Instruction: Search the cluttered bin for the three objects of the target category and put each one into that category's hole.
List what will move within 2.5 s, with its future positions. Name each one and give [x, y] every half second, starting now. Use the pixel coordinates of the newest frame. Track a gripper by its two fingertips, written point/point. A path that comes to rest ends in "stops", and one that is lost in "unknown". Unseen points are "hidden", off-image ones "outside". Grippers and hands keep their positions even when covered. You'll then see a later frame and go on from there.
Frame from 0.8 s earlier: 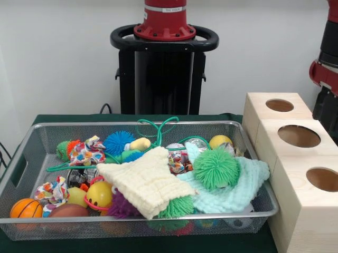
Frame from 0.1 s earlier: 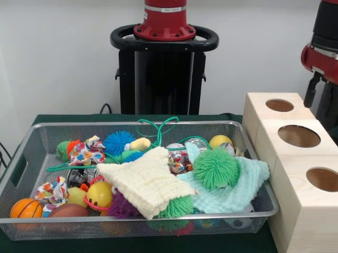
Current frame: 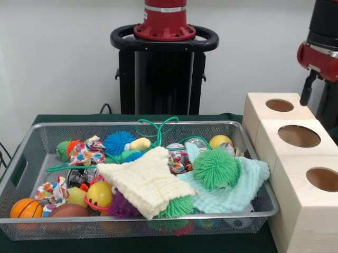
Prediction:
gripper: [318, 123]/[304, 112] [270, 119]/[257, 109] [185, 121]/[172, 111] [154, 107]/[140, 99] [137, 96]/[121, 89] [144, 119]/[126, 112]

